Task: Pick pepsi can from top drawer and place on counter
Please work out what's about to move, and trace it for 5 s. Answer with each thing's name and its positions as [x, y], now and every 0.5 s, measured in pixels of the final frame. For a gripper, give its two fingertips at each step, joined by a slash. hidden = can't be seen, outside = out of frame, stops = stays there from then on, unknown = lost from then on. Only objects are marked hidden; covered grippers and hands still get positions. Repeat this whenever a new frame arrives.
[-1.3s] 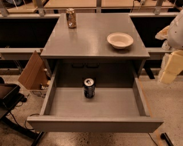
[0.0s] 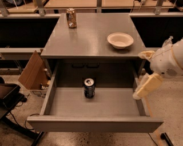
blue pepsi can: [89, 88] [89, 88] [89, 88] [89, 88] [89, 88] [89, 88] [89, 88] [87, 89] [86, 87] [84, 80] [81, 62]
robot gripper with yellow fingers: [135, 97]/[139, 55] [122, 95]/[129, 57] [109, 94]/[118, 60] [100, 94]/[111, 62] [91, 95]/[103, 65] [83, 96]/[96, 68] [79, 98]/[91, 72] [78, 95]/[87, 76] [76, 90]/[82, 77] [73, 80]/[79, 68] [68, 61]/[75, 48]

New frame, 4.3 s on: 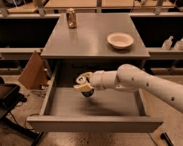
blue pepsi can: [85, 86] [82, 68] [80, 49] [71, 32] [63, 28] [59, 31] [63, 32] [69, 35] [71, 36] stops
robot gripper with yellow fingers: [74, 87]/[80, 75] [70, 67]/[76, 55] [65, 48]/[73, 34] [55, 27]/[63, 18] [48, 21]/[56, 15] [46, 22]/[54, 19] [52, 25]/[60, 21] [58, 30]/[65, 25] [61, 31]/[67, 26] [61, 31]/[68, 26] [61, 29]/[69, 23]

